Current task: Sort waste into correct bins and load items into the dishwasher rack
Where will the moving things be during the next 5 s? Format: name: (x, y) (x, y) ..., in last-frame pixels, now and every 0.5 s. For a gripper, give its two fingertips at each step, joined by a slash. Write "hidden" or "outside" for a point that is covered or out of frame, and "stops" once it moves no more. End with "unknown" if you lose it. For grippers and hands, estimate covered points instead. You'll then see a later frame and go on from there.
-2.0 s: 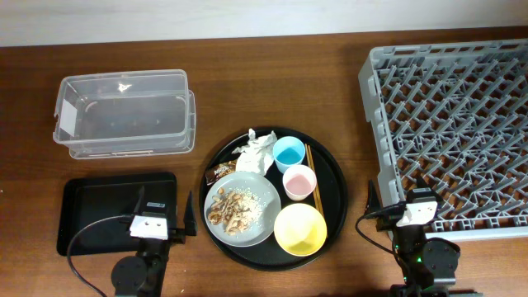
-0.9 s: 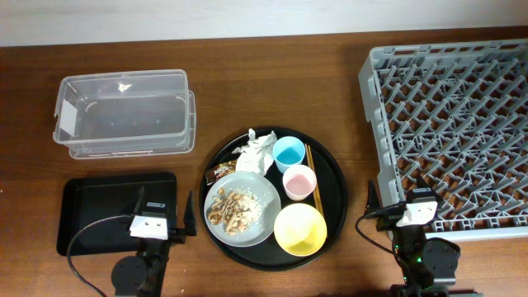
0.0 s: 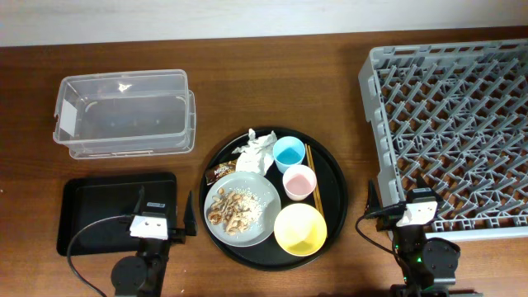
pink cup: (299, 182) (299, 182) (299, 182) (299, 182) (299, 182) (299, 182) (299, 182) (299, 182) (299, 182) (300, 187) (322, 165)
robot's right gripper: (372, 180)/(416, 176) (372, 180)/(416, 176) (340, 200)/(366, 179) (376, 195)/(381, 172) (350, 141)/(375, 138) (289, 173)/(331, 159) (264, 184)/(303, 170) (269, 187)/(296, 183) (269, 187)/(287, 184) (276, 190)/(286, 189) (291, 187)/(291, 187)

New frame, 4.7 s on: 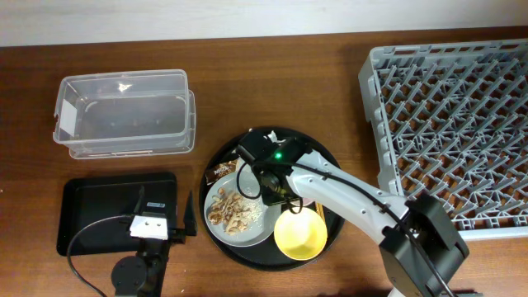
pink cup: (300, 189) (337, 148) (443, 106) (485, 68) (467, 60) (456, 70) (455, 70) (455, 71) (459, 71) (468, 70) (477, 69)
robot's right gripper: (285, 193)/(286, 193) (301, 168)/(302, 168) (465, 89)/(466, 89) (491, 59)/(491, 59) (467, 64)/(467, 65) (459, 71)/(459, 71) (467, 92)/(467, 92) (474, 71)/(485, 81) (418, 60)/(447, 65) (440, 75)/(443, 76) (467, 66)/(467, 66)

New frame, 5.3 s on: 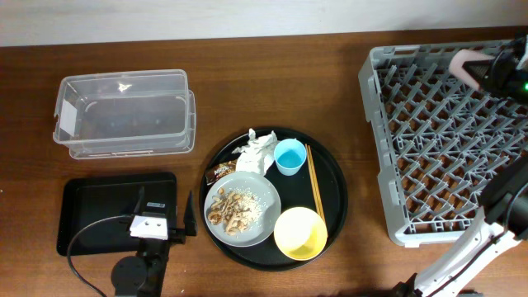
pink cup: (473, 69) (458, 79) (458, 80) (459, 91) (461, 98) (461, 99) (462, 102) (463, 105) (464, 106) hidden hidden
robot's right gripper: (463, 65)/(463, 65) (449, 75)/(449, 75) (445, 85)/(447, 87) (454, 94)/(459, 100) (506, 79)/(516, 87) (450, 70)/(450, 70) (463, 86)/(463, 86) (495, 100)/(495, 100) (477, 75)/(477, 75) (438, 115)/(438, 115) (402, 150)/(424, 155)

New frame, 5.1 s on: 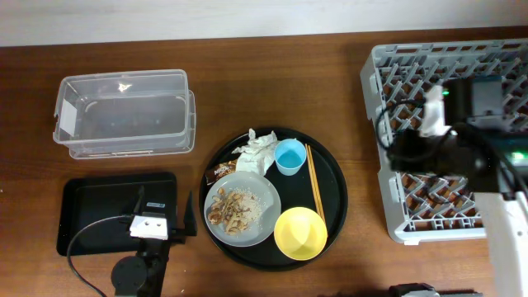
blue cup: (290, 157) (290, 157) (290, 157) (290, 157) (293, 159) (362, 145) (475, 121) (500, 104) (495, 100) (505, 99) (526, 94)
robot's right gripper: (387, 151)/(409, 155) (303, 139)/(345, 131) (267, 153)/(290, 149) (271, 153)/(288, 152) (277, 154)/(282, 154) (333, 110)/(333, 110) (481, 101)/(482, 101) (507, 87)/(507, 87) (503, 95)/(503, 95) (505, 104)/(504, 104) (496, 124)/(498, 135)

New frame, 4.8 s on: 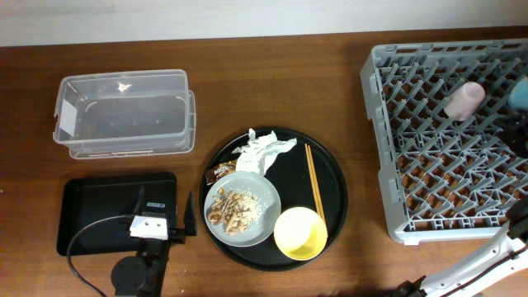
robot's right gripper: (496, 122)/(499, 133) (514, 123)/(518, 134) outside outside outside outside outside outside outside outside outside

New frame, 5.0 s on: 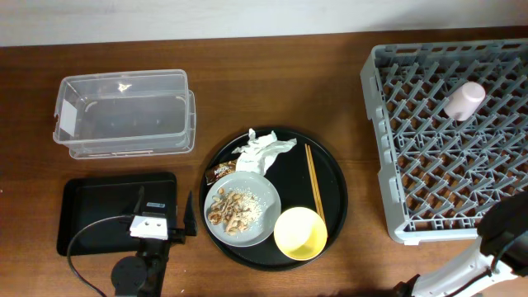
blue cup: hidden hidden (493, 104) (496, 120) (500, 136) (500, 136) (500, 136) (498, 138) (496, 139) (495, 140) (493, 143)
robot's right gripper: outside (483, 87)/(484, 87) (489, 113)/(489, 113) (498, 133)/(498, 133) (506, 130)/(507, 132) outside outside (521, 118)/(523, 119) (520, 127)/(520, 127) outside (511, 132)/(511, 132)

